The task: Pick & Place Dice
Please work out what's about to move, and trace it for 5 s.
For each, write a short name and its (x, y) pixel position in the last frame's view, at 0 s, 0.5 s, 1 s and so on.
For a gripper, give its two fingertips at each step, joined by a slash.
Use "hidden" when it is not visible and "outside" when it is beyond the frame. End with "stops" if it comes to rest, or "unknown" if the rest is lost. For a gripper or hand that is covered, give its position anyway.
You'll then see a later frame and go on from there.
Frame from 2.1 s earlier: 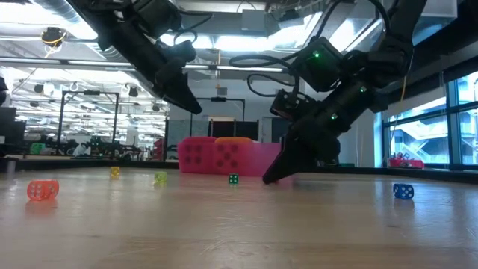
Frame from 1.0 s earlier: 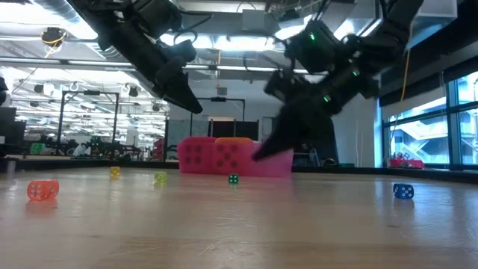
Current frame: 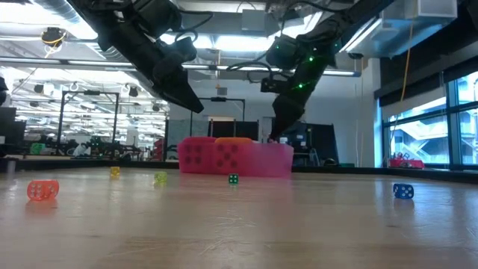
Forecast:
translucent pink bin: (235, 159) (235, 159) (235, 159) (235, 159) (243, 159) stops
robot's left gripper: (199, 110)/(200, 109) (199, 110)/(200, 109) (199, 110)/(200, 109) (198, 111)/(200, 110) (198, 111)/(200, 110) (198, 111)/(200, 110) (198, 111)/(200, 110) (198, 111)/(200, 110) (198, 111)/(200, 110) (198, 111)/(200, 110) (185, 121)/(186, 120)
robot's right gripper: (271, 138)/(272, 136) (271, 138)/(273, 137) (270, 146)/(276, 145) (279, 150)/(286, 145) (286, 152)/(291, 148) (280, 142)/(289, 141) (283, 143)/(293, 142) (281, 138)/(293, 138) (290, 148)/(304, 147) (292, 155)/(306, 154) (290, 132)/(302, 131)

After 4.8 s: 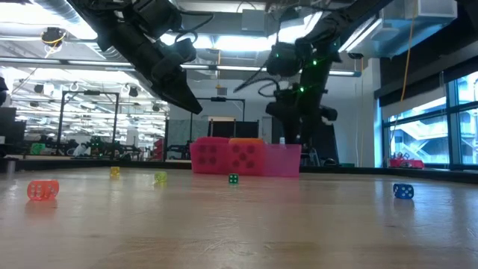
small yellow die: (114, 172) (114, 172) (114, 172) (116, 172) (116, 172) (142, 146) (204, 106) (261, 123) (282, 139) (276, 140) (276, 141)
robot's left gripper: (198, 112)/(199, 110) (157, 135)/(157, 136) (126, 151)/(126, 151) (112, 168)/(115, 168) (116, 167)/(118, 167) (122, 163)/(123, 163) (195, 91)/(195, 90) (258, 122)/(259, 122) (278, 137)/(279, 138) (275, 136)/(276, 137) (270, 139)/(271, 140)
robot's right gripper: (288, 147)/(301, 146) (304, 125)/(309, 124) (316, 143)/(316, 146) (314, 142)/(314, 146) (314, 142)/(314, 146) (314, 142)/(314, 146) (303, 135)/(304, 140) (275, 116)/(284, 115) (283, 128)/(294, 129) (281, 139)/(291, 139) (282, 137)/(291, 137)

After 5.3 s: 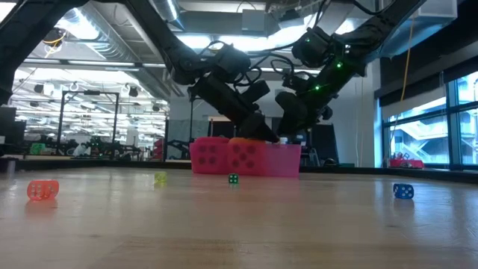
small dark green die: (233, 179) (233, 179) (233, 179) (233, 179) (233, 179) (233, 179) (243, 161) (270, 130) (281, 127) (280, 132) (280, 132)
robot's left gripper: (272, 138)/(274, 140) (274, 136)/(276, 139) (244, 110)/(243, 112) (206, 111)/(205, 111) (196, 123)/(194, 122) stops
robot's right gripper: (278, 134)/(288, 134) (276, 134)/(285, 134) (272, 125)/(278, 126) (251, 106)/(249, 112) (237, 170)/(237, 168) (235, 182)/(234, 179) (237, 177)/(237, 175) (278, 112)/(280, 110) (282, 132)/(284, 131) (278, 134)/(281, 134) (277, 134)/(282, 134)

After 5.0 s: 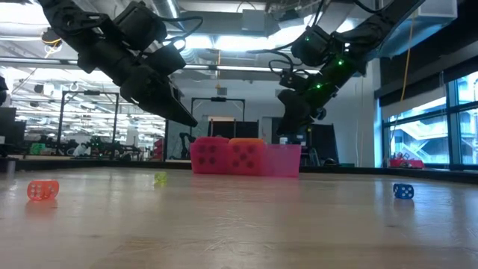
small blue die: (403, 191) (403, 191) (403, 191) (403, 191) (403, 191) (403, 191) (366, 173) (296, 135) (276, 128) (279, 143) hidden
robot's right gripper: (277, 134)/(282, 134) (282, 140)/(286, 140) (277, 132)/(281, 132) (304, 110)/(297, 119) (397, 165)/(378, 168) (417, 198)/(397, 197) (406, 200)/(397, 198) (269, 108)/(268, 104) (273, 134)/(273, 132) (275, 156)/(276, 155) (269, 161)/(272, 157)

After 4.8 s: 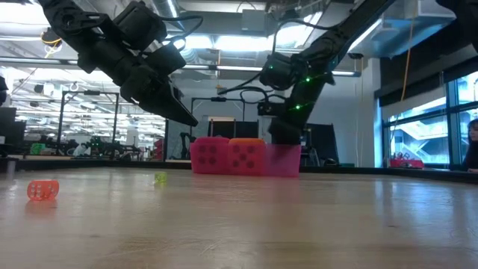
small lime die: (161, 177) (161, 177) (161, 177) (161, 177) (161, 177) (162, 177) (163, 177) (187, 169) (227, 157) (266, 144) hidden
robot's left gripper: (196, 123)/(194, 123) (196, 123)/(194, 123) (195, 123)/(194, 123) (187, 133)/(184, 132) (171, 159)/(165, 157) (164, 168)/(160, 169) (166, 182)/(162, 183) (165, 178)/(163, 178) (235, 122)/(235, 122) (275, 139)/(276, 140) (279, 137)/(280, 139)
robot's right gripper: (274, 162)/(276, 160) (263, 157)/(266, 152) (266, 153)/(267, 146) (271, 138)/(273, 132) (290, 130)/(291, 129) (288, 137)/(288, 134) (288, 137)/(288, 134) (287, 136)/(288, 134) (283, 133)/(284, 131) (278, 126)/(282, 122) (279, 139)/(283, 136)

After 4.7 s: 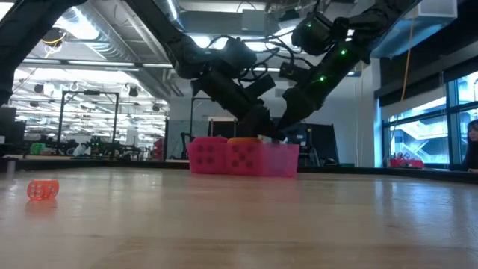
small orange die: (43, 190) (43, 190) (43, 190) (43, 190) (43, 190) (43, 190) (43, 190) (49, 189) (60, 188) (135, 164) (211, 139)
robot's left gripper: (280, 137)/(281, 138) (277, 137)/(279, 140) (241, 116)/(240, 117) (188, 106)/(182, 103) (116, 119)/(101, 113) (64, 123)/(35, 118) (69, 161)/(27, 159) (53, 192)/(13, 195) (42, 195)/(25, 196) (169, 155)/(164, 157) (244, 109)/(243, 111)
robot's right gripper: (279, 128)/(284, 125) (280, 143)/(284, 139) (278, 141)/(283, 138) (276, 141)/(280, 139) (275, 141)/(280, 139) (271, 138)/(274, 140) (271, 139)/(274, 140) (271, 139)/(274, 140) (271, 139)/(274, 140) (264, 132)/(268, 133) (271, 112)/(277, 112)

